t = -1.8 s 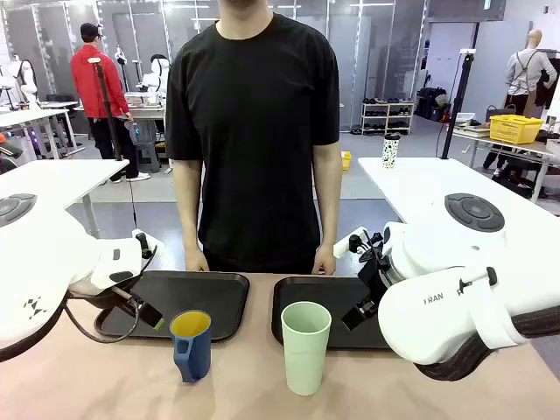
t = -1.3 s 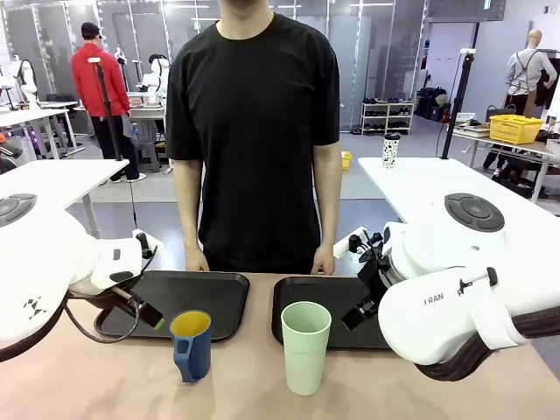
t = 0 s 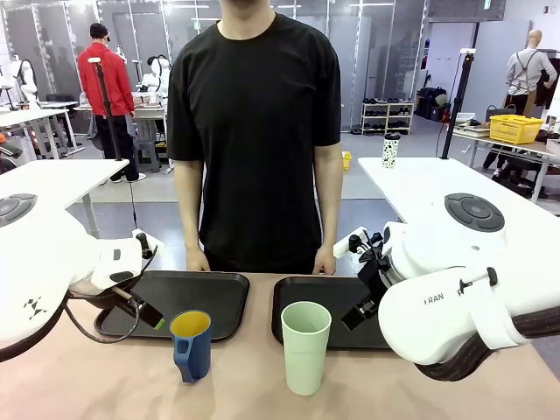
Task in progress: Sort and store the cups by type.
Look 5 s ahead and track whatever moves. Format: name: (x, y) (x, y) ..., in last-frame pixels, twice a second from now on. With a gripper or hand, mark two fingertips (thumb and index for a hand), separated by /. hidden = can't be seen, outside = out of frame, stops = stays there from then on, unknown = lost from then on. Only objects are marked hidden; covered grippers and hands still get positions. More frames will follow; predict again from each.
hand on the right: (313, 273)/(322, 280) (313, 273)/(322, 280) (313, 273)/(322, 280) (313, 273)/(322, 280) (311, 273)/(320, 280) (309, 273)/(319, 279) (309, 273)/(318, 279) (310, 273)/(318, 279) (308, 273)/(318, 279) (307, 273)/(317, 278) (302, 270)/(309, 275)
robot's left gripper: (158, 322)/(130, 303) (158, 322)/(130, 303) (159, 307)/(130, 287) (151, 268)/(122, 246) (154, 262)/(125, 237) (152, 261)/(122, 237) (145, 269)/(117, 247) (131, 278)/(105, 260) (133, 285)/(106, 272) (131, 289)/(103, 277) (131, 288)/(103, 277)
robot's right gripper: (380, 301)/(349, 323) (380, 301)/(349, 323) (378, 290)/(348, 313) (379, 252)/(347, 281) (378, 240)/(345, 272) (379, 241)/(345, 272) (387, 243)/(353, 273) (418, 265)/(384, 283) (439, 276)/(405, 288) (442, 283)/(406, 291) (442, 283)/(407, 290)

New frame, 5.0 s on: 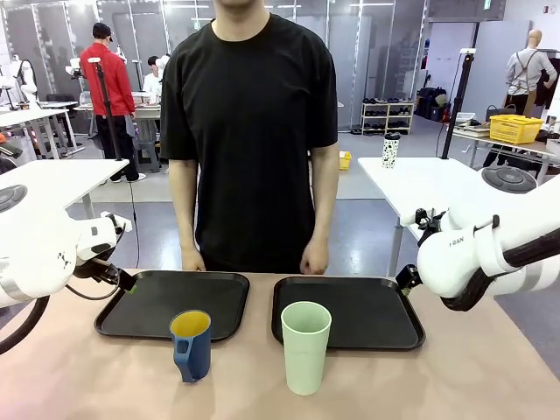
hand on the right: (302, 270)/(309, 275) (278, 201)/(295, 228) (277, 209)/(295, 237) (277, 216)/(295, 246) (276, 224)/(295, 255) (276, 222)/(293, 253) (279, 221)/(296, 253) stops
robot's right gripper: (442, 283)/(407, 290) (442, 283)/(407, 290) (442, 283)/(407, 290) (442, 283)/(407, 290) (442, 283)/(407, 290) (439, 277)/(406, 290) (464, 263)/(448, 294) (466, 261)/(470, 299) (458, 263)/(470, 301) (455, 267)/(468, 306) (423, 297)/(435, 336)

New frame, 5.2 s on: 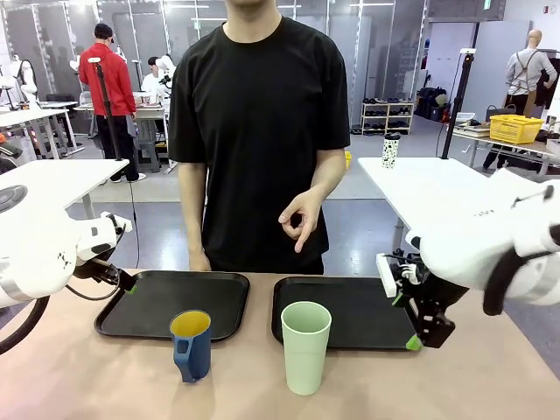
hand on the right: (280, 220)/(297, 251) (278, 221)/(296, 251) (279, 221)/(297, 253) (278, 221)/(295, 252) (278, 219)/(296, 249) (276, 219)/(293, 249) (273, 220)/(289, 250) (269, 223)/(284, 253) (271, 223)/(287, 255) stops
robot's right gripper: (403, 307)/(414, 345) (377, 316)/(390, 358) (370, 340)/(386, 383) (350, 330)/(362, 370) (348, 324)/(358, 362) (342, 321)/(354, 359) (329, 320)/(347, 356) (316, 322)/(334, 357) (308, 327)/(329, 361) (298, 329)/(320, 362) (290, 332)/(315, 366)

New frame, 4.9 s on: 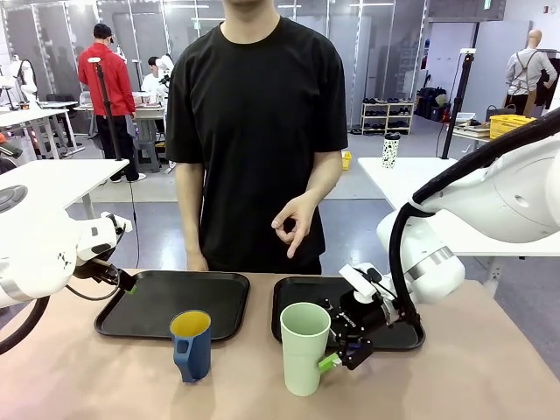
tall light green cup: (304, 348) (301, 349) (299, 349) (300, 350) (301, 331) (301, 320) stops
hand on the right: (273, 226)/(290, 256) (274, 226)/(291, 257) (273, 227)/(291, 257) (287, 246)/(296, 257) (307, 266)/(315, 273) (315, 274)/(324, 281) (314, 274)/(323, 281) (286, 232)/(294, 244) (283, 231)/(293, 249) (280, 230)/(292, 253) (277, 229)/(291, 258)
robot's right gripper: (292, 333)/(317, 366) (282, 340)/(307, 373) (277, 343)/(299, 372) (277, 344)/(300, 373) (278, 327)/(302, 356) (279, 313)/(301, 342) stops

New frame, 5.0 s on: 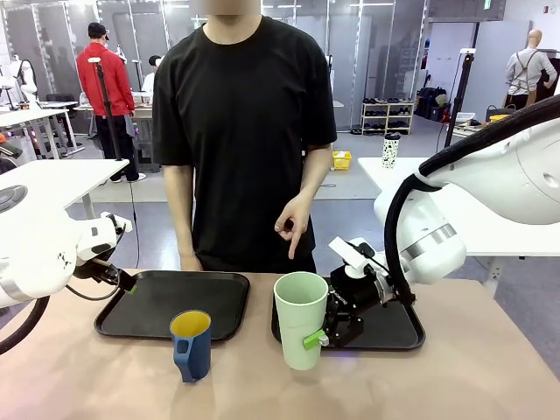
tall light green cup: (301, 319) (320, 295) (338, 271) (346, 262) (346, 268) (344, 282) (342, 287) (341, 291) (342, 291) (342, 291) (348, 292)
hand on the right: (277, 229)/(291, 258) (278, 230)/(293, 259) (280, 230)/(294, 260) (280, 230)/(295, 260) (280, 231)/(295, 261) (281, 233)/(296, 263) (281, 233)/(296, 263) (285, 237)/(299, 265) (303, 256)/(314, 272) (318, 271)/(326, 278) (315, 273)/(324, 280)
robot's right gripper: (279, 313)/(301, 343) (305, 294)/(324, 320) (329, 258)/(342, 280) (330, 254)/(342, 274) (331, 259)/(343, 280) (330, 275)/(341, 296) (329, 282)/(338, 303) (328, 285)/(338, 305) (329, 285)/(340, 308) (334, 286)/(345, 309) (353, 285)/(363, 308)

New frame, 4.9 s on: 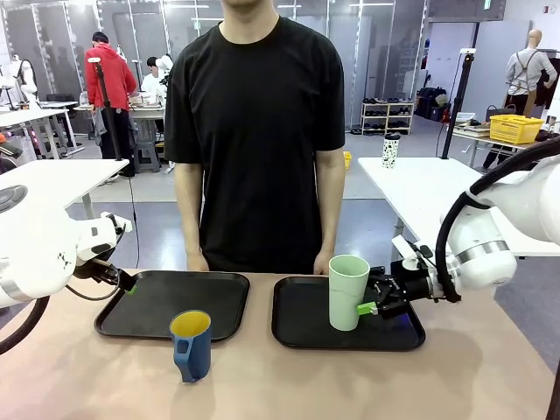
hand on the left: (208, 275)/(200, 283) (208, 275)/(199, 283) (207, 275)/(198, 283) (207, 275)/(198, 283) (209, 238)/(199, 246) (215, 241)/(196, 272) (217, 245)/(195, 281) (219, 247)/(196, 282) (221, 247)/(197, 281) stops
hand on the right: (315, 273)/(324, 280) (314, 274)/(323, 281) (313, 274)/(322, 281) (312, 273)/(321, 281) (312, 272)/(321, 280) (307, 267)/(311, 274) (308, 267)/(311, 274) (311, 268)/(315, 275) (315, 270)/(320, 277) (318, 273)/(325, 280) (319, 273)/(326, 280)
robot's left gripper: (131, 289)/(103, 277) (131, 289)/(103, 277) (131, 289)/(103, 277) (131, 289)/(103, 277) (131, 289)/(103, 277) (131, 289)/(103, 277) (131, 289)/(103, 277) (131, 289)/(103, 277) (131, 289)/(103, 277) (107, 288)/(92, 263) (68, 324)/(81, 289)
robot's right gripper: (348, 285)/(359, 308) (373, 284)/(382, 307) (390, 284)/(396, 307) (390, 283)/(396, 306) (390, 283)/(396, 306) (417, 280)/(424, 307) (460, 285)/(472, 316) (468, 296)/(482, 325) stops

